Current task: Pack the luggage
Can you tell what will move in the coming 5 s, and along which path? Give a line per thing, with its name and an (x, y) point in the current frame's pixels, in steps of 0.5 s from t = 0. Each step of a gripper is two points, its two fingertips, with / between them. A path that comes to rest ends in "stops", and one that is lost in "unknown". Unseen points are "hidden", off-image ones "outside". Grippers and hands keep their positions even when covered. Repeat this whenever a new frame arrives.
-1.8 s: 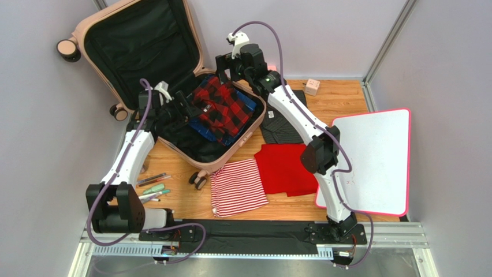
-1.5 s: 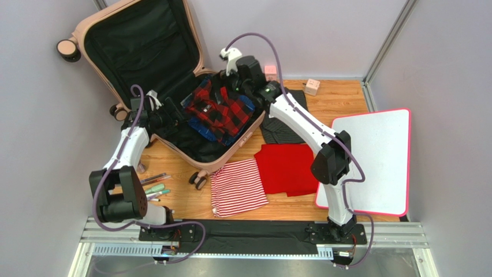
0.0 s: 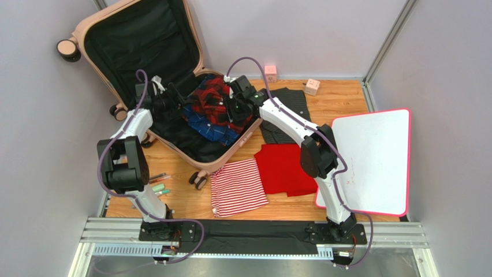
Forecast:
robot's left gripper: (183, 112)/(193, 101) (195, 99)/(205, 89) (203, 100)/(203, 100) (199, 90)/(199, 90) (196, 88)/(196, 88) (191, 89)/(193, 88) (179, 102)/(195, 95) (188, 115)/(202, 108) (191, 117)/(205, 110) (194, 114)/(207, 108) (188, 110)/(203, 103)
robot's right gripper: (229, 119)/(236, 117) (232, 121)/(237, 120) (231, 121)/(237, 120) (225, 126)/(242, 123) (225, 120)/(244, 117) (225, 119)/(243, 117) (232, 96)/(248, 94) (233, 105)/(244, 103) (244, 101)/(244, 101) (244, 99)/(249, 98) (249, 89)/(269, 87)

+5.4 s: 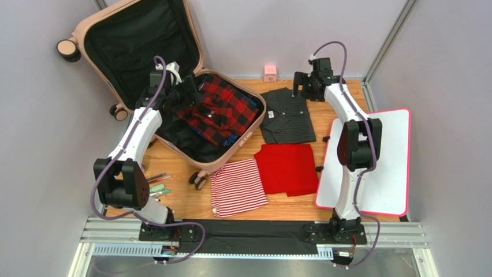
dark gray pinstriped shirt: (287, 117) (287, 117) (288, 117) (289, 115) (293, 111) (291, 100) (258, 97) (217, 104) (208, 109) (202, 114) (206, 111)
robot's left gripper: (187, 104)/(203, 98) (190, 118)/(205, 113) (189, 118)/(205, 113) (189, 119)/(205, 113) (190, 121)/(205, 115) (190, 121)/(206, 115) (179, 121)/(194, 114) (176, 126)/(192, 118) (177, 130)/(192, 122) stops
robot's right gripper: (292, 96)/(311, 99) (297, 112)/(314, 115) (299, 112)/(312, 115) (304, 112)/(304, 113) (309, 98)/(309, 98) (294, 88)/(294, 88) (254, 78)/(254, 78) (213, 85)/(214, 85) (201, 96)/(201, 96) (194, 101)/(194, 101) (204, 94)/(204, 94)

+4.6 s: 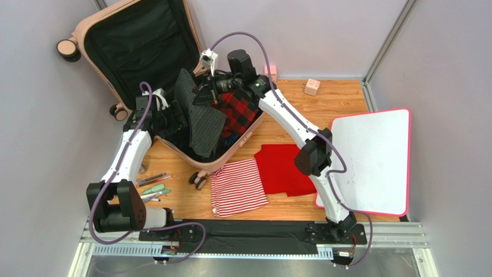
dark gray pinstriped shirt: (201, 114) (207, 111) (216, 112) (219, 110) (220, 110) (220, 110) (221, 110) (223, 108) stops
robot's left gripper: (176, 130)/(192, 123) (176, 131)/(191, 123) (177, 132)/(192, 124) (182, 130)/(197, 123) (176, 120)/(191, 112) (174, 125)/(187, 116) (174, 126)/(187, 117) (174, 127)/(188, 118) (175, 128)/(188, 118) (175, 127)/(188, 118) (178, 112)/(188, 104)
robot's right gripper: (194, 101)/(194, 100) (209, 92)/(209, 92) (226, 89)/(226, 89) (231, 84)/(240, 80) (219, 88)/(236, 76) (199, 123)/(211, 112) (203, 123)/(214, 113) (210, 116)/(211, 115) (217, 106)/(219, 105) (213, 109)/(219, 108) (209, 108)/(223, 103)

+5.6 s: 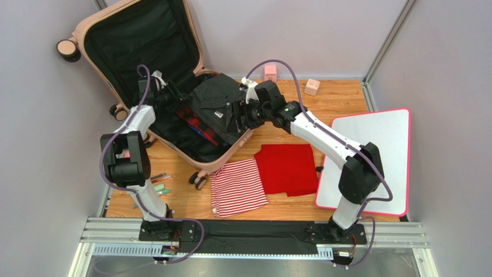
folded red garment: (287, 169) (287, 169) (287, 169) (287, 169) (287, 169) (287, 169) (286, 168) (274, 156) stops
robot's left gripper: (186, 103)/(191, 97) (193, 101)/(193, 101) (190, 97)/(190, 97) (176, 107)/(188, 100) (183, 120)/(197, 114) (191, 138)/(205, 135) (191, 140)/(204, 136) (187, 141)/(201, 137) (187, 142)/(202, 138) (189, 142)/(204, 139) (193, 143)/(207, 141)
robot's right gripper: (228, 128)/(243, 124) (232, 132)/(246, 128) (232, 132)/(247, 128) (239, 132)/(255, 128) (252, 156)/(268, 152) (280, 153)/(298, 155) (282, 166)/(299, 168) (269, 148)/(285, 149) (285, 139)/(304, 140) (283, 145)/(300, 145) (289, 148)/(290, 148)

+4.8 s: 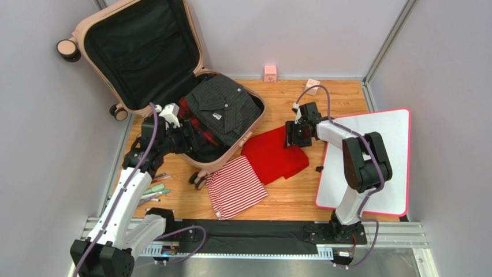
folded red garment: (274, 156) (276, 156) (288, 155) (294, 156) (294, 158) (294, 154) (295, 149) (292, 144) (246, 129) (208, 123) (201, 128)
robot's left gripper: (190, 142)/(205, 140) (213, 146)/(227, 146) (254, 146)/(268, 149) (259, 162)/(274, 164) (265, 163)/(278, 165) (273, 163)/(273, 163) (272, 153)/(272, 153) (273, 138)/(273, 138) (232, 114)/(232, 114) (193, 111)/(193, 111) (190, 117)/(190, 117)
robot's right gripper: (285, 146)/(296, 146) (294, 148)/(294, 148) (307, 150)/(308, 150) (308, 153)/(308, 153) (307, 155)/(307, 155) (306, 155)/(306, 155) (311, 151)/(311, 151) (311, 147)/(311, 147) (268, 126)/(268, 126) (226, 123)/(227, 123) (218, 132)/(218, 132)

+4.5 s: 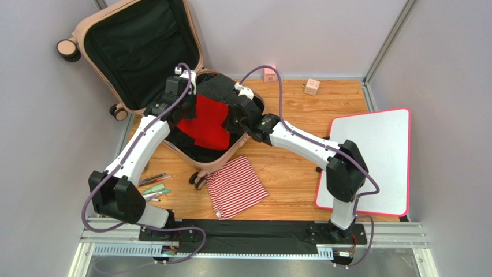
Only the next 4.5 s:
pink hard-shell suitcase: (166, 86) (166, 86) (166, 86) (166, 86) (166, 86) (166, 86) (166, 86) (168, 85) (172, 88) (175, 92)
red and black plaid shirt: hidden hidden hidden hidden hidden (221, 110) (221, 109) (227, 102) (230, 100) (234, 98)
dark gray pinstriped shirt: (223, 108) (223, 108) (223, 108) (223, 108) (223, 108) (223, 108) (225, 106) (234, 94) (238, 92) (242, 89)
folded red garment: (205, 123) (201, 128) (204, 129) (206, 128) (207, 128) (209, 127) (213, 126) (232, 118) (238, 116) (245, 114)
red and white striped garment: (235, 188) (235, 188) (235, 188) (235, 188) (235, 188) (235, 188) (247, 181) (269, 173) (272, 173) (275, 173)
robot's left gripper: (192, 111)/(192, 111) (190, 117)/(190, 117) (177, 117)/(196, 118) (176, 120)/(197, 120) (173, 150)/(193, 147) (174, 158)/(193, 156) (189, 159)/(207, 160) (237, 149)/(252, 153) (235, 149)/(251, 152) (230, 148)/(247, 152)
robot's right gripper: (225, 124)/(225, 124) (218, 133)/(218, 133) (212, 139)/(232, 136) (235, 142)/(254, 136) (241, 173)/(257, 168) (245, 177)/(255, 174) (267, 168)/(267, 168) (292, 174)/(292, 174) (294, 175)/(294, 175) (297, 175)/(297, 175)

